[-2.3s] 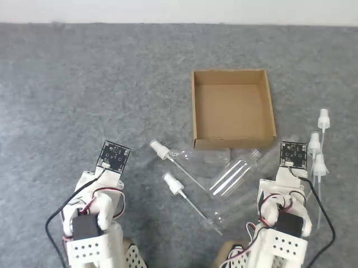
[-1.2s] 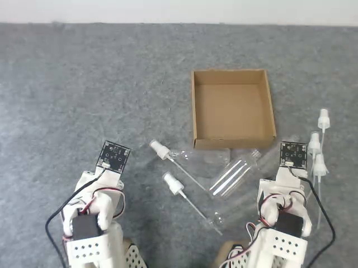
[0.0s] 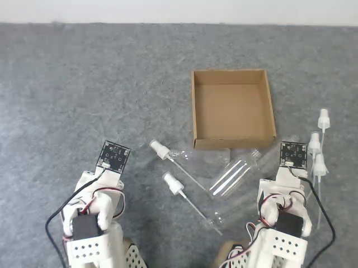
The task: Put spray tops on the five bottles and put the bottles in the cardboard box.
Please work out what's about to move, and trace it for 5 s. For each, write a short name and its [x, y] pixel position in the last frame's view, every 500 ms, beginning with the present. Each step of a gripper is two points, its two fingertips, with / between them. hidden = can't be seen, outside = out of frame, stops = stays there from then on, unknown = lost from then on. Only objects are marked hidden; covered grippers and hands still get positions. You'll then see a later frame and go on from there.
right gripper: [284, 160]/[290, 161] [284, 160]/[290, 161] [284, 160]/[290, 161] [284, 160]/[290, 161] [284, 160]/[290, 161] [284, 160]/[290, 161] [284, 160]/[290, 161] [284, 160]/[290, 161] [281, 160]/[286, 160] [275, 160]/[281, 160] [290, 136]/[303, 136]

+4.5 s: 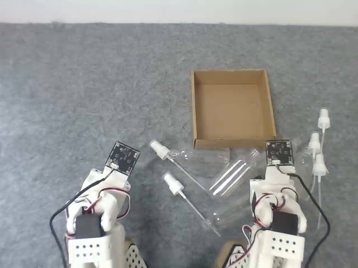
white spray top: [323, 136] [323, 136] [323, 136] [323, 136] [333, 133] [342, 131] [350, 130] hidden hidden hidden hidden
left gripper: [116, 158]/[122, 160] [116, 158]/[122, 160] [116, 158]/[122, 160] [116, 158]/[122, 160] [116, 158]/[122, 160] [116, 158]/[122, 160] [115, 158]/[121, 160] [108, 159]/[113, 161] [101, 160]/[106, 161] stops
right gripper: [275, 160]/[281, 160] [290, 136]/[303, 136] [306, 120]/[324, 121] [324, 113]/[342, 117] [334, 111]/[348, 115] [344, 109]/[354, 112] [335, 108]/[341, 111] [249, 114]/[255, 112] [162, 119]/[169, 114] [160, 128]/[168, 123] [159, 138]/[167, 131]

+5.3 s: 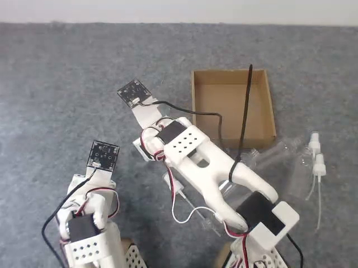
white spray top: [319, 185] [319, 185] [319, 185] [319, 185] hidden hidden hidden hidden [176, 164] [170, 169] [164, 174]
right gripper: [157, 141]/[168, 133] [230, 120]/[242, 116] [302, 118]/[315, 119] [325, 152]/[339, 156] [318, 156]/[333, 161] [315, 161]/[329, 165] [314, 151]/[324, 154] [261, 123]/[270, 123] [156, 138]/[165, 133] [164, 131]/[173, 126] [171, 125]/[182, 119]

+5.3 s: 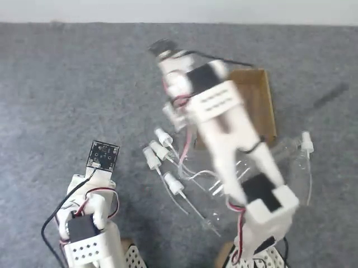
white spray top: [308, 161] hidden hidden hidden hidden hidden hidden [157, 151] stops
right gripper: [175, 121]/[187, 115] [219, 128]/[232, 126] [263, 135]/[278, 137] [300, 141]/[314, 146] [304, 137]/[313, 139] [293, 110]/[302, 112] [222, 126]/[230, 124] [151, 143]/[159, 137] [177, 119]/[189, 114] [262, 126]/[274, 126] [296, 154]/[309, 156]

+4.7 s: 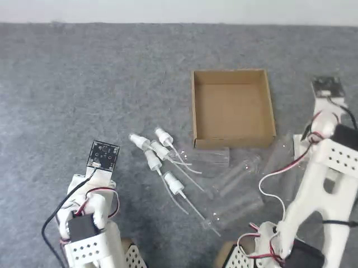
clear plastic bottle: [298, 177] [298, 177] [298, 177] [298, 177] [298, 179] [299, 181] [296, 190] [290, 201] [288, 203] stops
left gripper: [101, 160]/[106, 161] [101, 160]/[106, 161] [101, 160]/[106, 161] [100, 159]/[106, 160] [97, 156]/[103, 157] [94, 153]/[100, 154] [83, 138]/[89, 139] [73, 119]/[79, 120] [89, 124]/[95, 125] [92, 130]/[97, 131] [92, 130]/[97, 131]
right gripper: [300, 143]/[313, 145] [294, 159]/[308, 161] [295, 163]/[309, 165] [295, 164]/[309, 166] [294, 167]/[308, 169] [293, 170]/[307, 173] [293, 178]/[306, 181] [294, 184]/[307, 187] [300, 175]/[313, 181] [290, 187]/[302, 195] [284, 190]/[296, 197]

